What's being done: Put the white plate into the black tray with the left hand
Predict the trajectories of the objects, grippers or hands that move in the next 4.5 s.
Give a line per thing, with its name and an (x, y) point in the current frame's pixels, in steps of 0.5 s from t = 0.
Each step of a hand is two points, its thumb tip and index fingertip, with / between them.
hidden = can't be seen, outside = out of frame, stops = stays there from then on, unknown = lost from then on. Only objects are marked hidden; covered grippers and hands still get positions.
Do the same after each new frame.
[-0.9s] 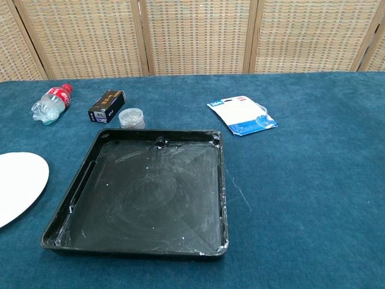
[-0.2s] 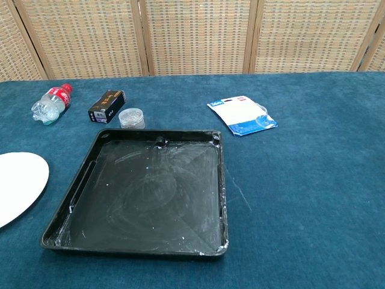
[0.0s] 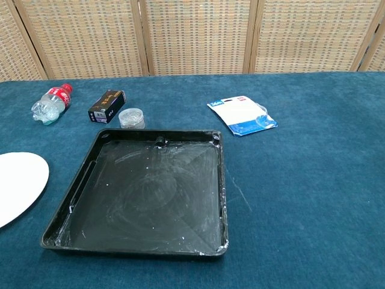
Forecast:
white plate: (0, 193) (0, 193) (0, 191) (0, 186) (2, 165) (14, 108) (77, 97) (140, 137) (155, 169) (156, 184)
five-fingered robot hand: outside outside outside outside outside outside (72, 96)/(76, 88) (111, 133)/(115, 126) (126, 188)/(145, 116) (80, 191)/(116, 106)

